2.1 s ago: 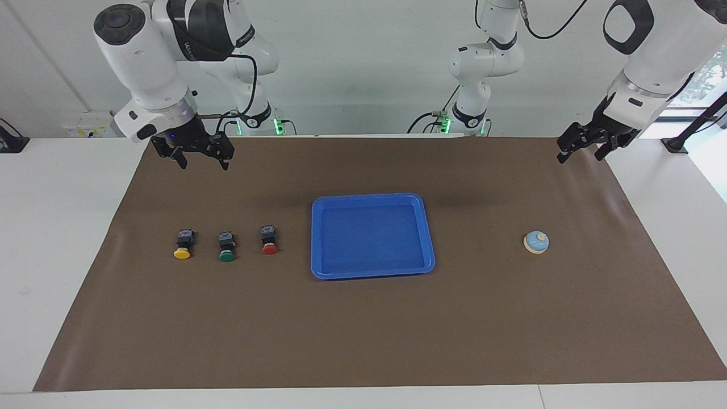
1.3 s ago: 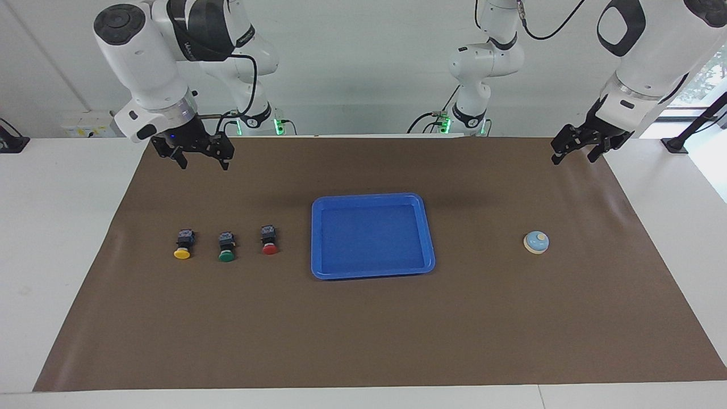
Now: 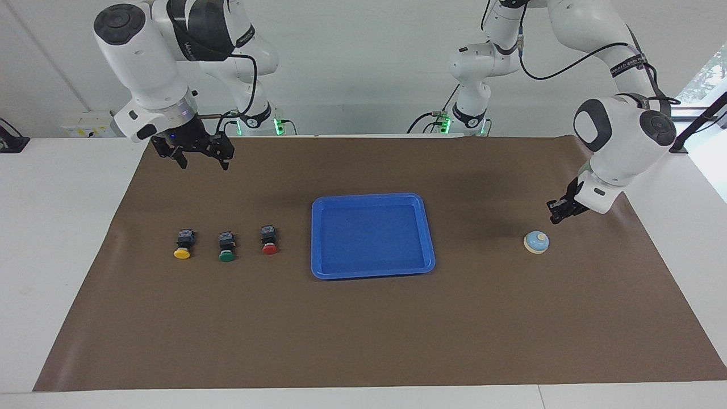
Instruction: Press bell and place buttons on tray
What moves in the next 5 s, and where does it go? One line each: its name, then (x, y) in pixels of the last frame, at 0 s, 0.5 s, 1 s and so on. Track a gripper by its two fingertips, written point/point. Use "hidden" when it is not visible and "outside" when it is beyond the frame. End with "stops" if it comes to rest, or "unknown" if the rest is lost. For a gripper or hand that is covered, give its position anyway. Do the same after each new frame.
yellow push button: (184, 244) (184, 244) (184, 244) (184, 244) (184, 244) (184, 244) (184, 244) (184, 244) (185, 245) (210, 244) (285, 232)
robot's left gripper: (556, 219)/(557, 219) (549, 229)/(550, 229) (545, 235)/(545, 235) (557, 219)/(558, 219) (561, 181)/(589, 177) (551, 159)/(583, 156) stops
robot's right gripper: (186, 166)/(224, 167) (186, 166)/(224, 167) (186, 166)/(224, 167) (185, 166)/(223, 167) (156, 189)/(192, 192) (171, 231)/(202, 234) (163, 237)/(195, 237) (167, 242)/(198, 242) (180, 245)/(195, 244) (186, 246)/(200, 244) (284, 230)/(299, 231)

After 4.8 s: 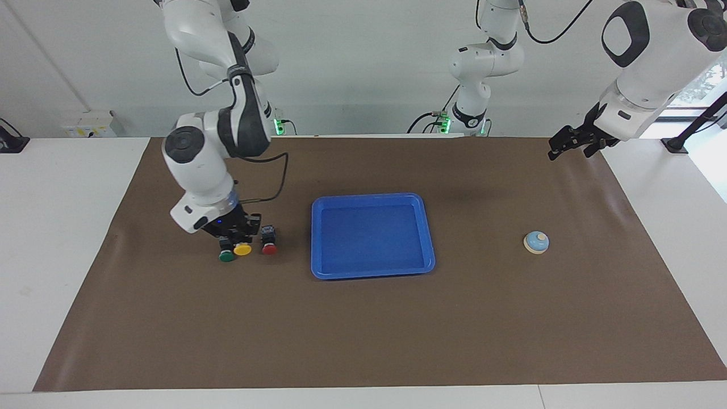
yellow push button: (243, 241) (332, 222) (332, 229) stops
green push button: (227, 247) (227, 247) (227, 247) (227, 247) (227, 247) (227, 247) (227, 247) (227, 247) (234, 247) (285, 237) (345, 225)
robot's right gripper: (234, 241)/(249, 240) (325, 222)/(339, 223) (325, 230)/(338, 232) (320, 227)/(344, 231) (278, 233)/(310, 236) (221, 246)/(254, 243) (210, 250)/(242, 243) (210, 249)/(237, 242) (221, 250)/(235, 247) (289, 232)/(304, 231) (353, 220)/(366, 219)

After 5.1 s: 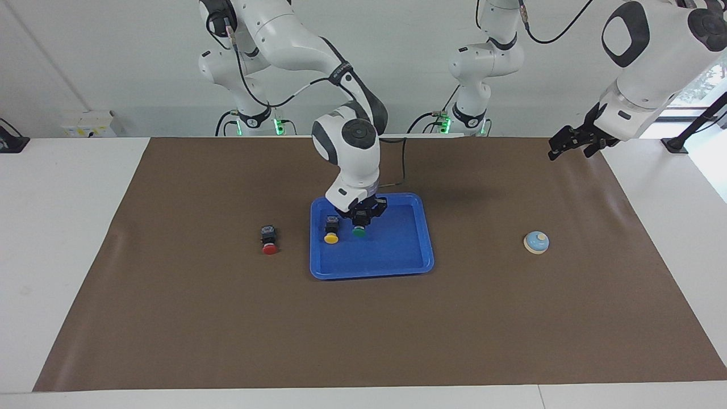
red push button: (269, 240) (269, 240) (269, 240) (269, 240) (269, 240) (269, 240) (269, 240) (269, 240) (272, 240) (304, 233) (361, 226)
robot's right gripper: (354, 223)/(367, 222) (352, 226)/(365, 225) (355, 224)/(367, 222) (355, 223)/(372, 218) (310, 226)/(342, 220) (243, 242)/(276, 237) (252, 243)/(283, 237) (253, 242)/(283, 236) (262, 241)/(276, 239) (292, 233)/(306, 231) (360, 226)/(374, 225)

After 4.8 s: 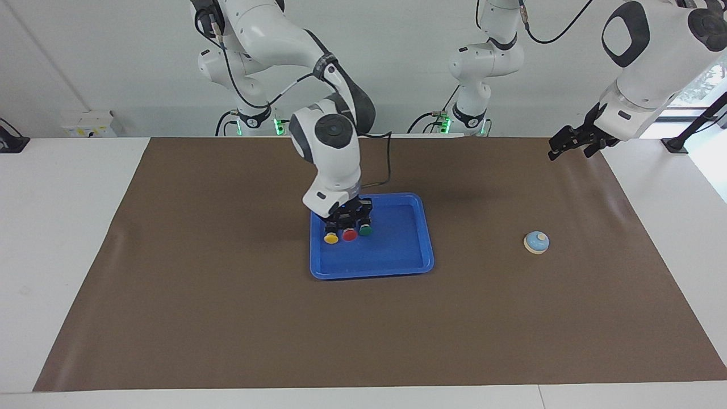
red push button: (349, 226) (388, 225) (396, 225) stops
robot's right gripper: (339, 227)/(354, 225) (380, 226)/(394, 226) (387, 225)/(400, 225) (388, 228)/(401, 228) (386, 227)/(403, 229) (374, 218)/(405, 221) (283, 198)/(320, 195) (217, 176)/(256, 172) (196, 174)/(236, 171) (179, 172)/(219, 171) (180, 172)/(219, 171)

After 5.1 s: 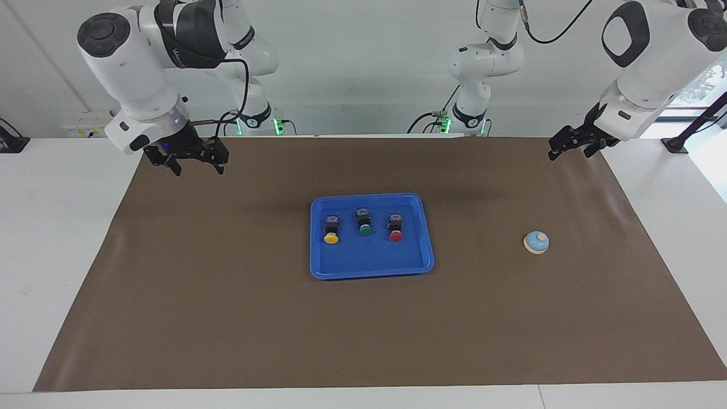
robot's left gripper: (554, 156)/(587, 153) (554, 156)/(587, 152) (558, 162)/(576, 159) (566, 184)/(566, 184) (557, 224)/(557, 224) (548, 229)/(548, 229) (542, 232)/(543, 232) (546, 223)/(553, 222) (548, 198)/(577, 193) (543, 171)/(573, 167) (543, 172)/(573, 168)

